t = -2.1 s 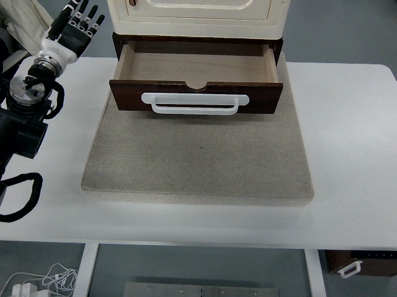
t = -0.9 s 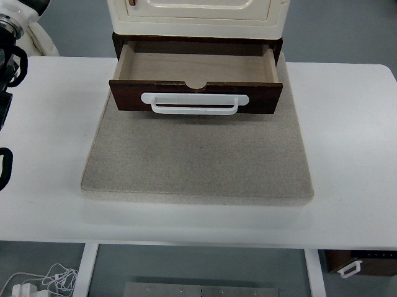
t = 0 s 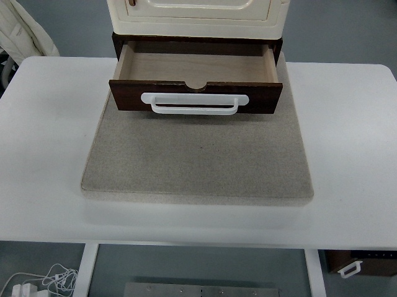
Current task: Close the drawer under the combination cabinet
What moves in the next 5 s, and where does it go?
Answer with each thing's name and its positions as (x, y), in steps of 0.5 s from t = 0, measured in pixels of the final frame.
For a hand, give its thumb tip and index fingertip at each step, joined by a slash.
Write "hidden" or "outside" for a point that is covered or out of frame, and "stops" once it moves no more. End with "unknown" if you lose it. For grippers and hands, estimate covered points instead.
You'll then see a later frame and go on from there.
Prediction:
dark wooden drawer with white handle: (196, 79) (196, 79) (196, 79) (196, 79) (196, 79) (196, 79) (196, 79) (196, 78) (195, 72) (196, 67) (197, 64)
black and white robot hand: outside outside outside (210, 83)/(257, 33) (192, 164)/(252, 112) (176, 191)/(229, 154) (172, 183)/(216, 151) (169, 168)/(210, 136) (168, 152)/(205, 120) (169, 140)/(202, 109) (170, 133)/(199, 102)

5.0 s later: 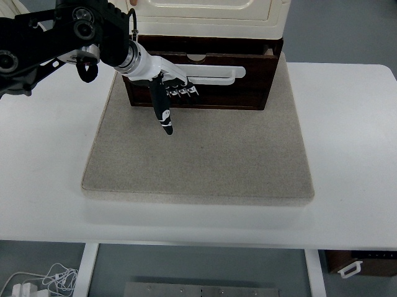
black and white robot hand: (170, 134)/(200, 103) (165, 128)/(192, 96) (164, 126)/(191, 94) (166, 121)/(191, 89) (172, 114)/(197, 80) (209, 95)/(236, 57) (251, 43)/(277, 4) outside outside outside outside

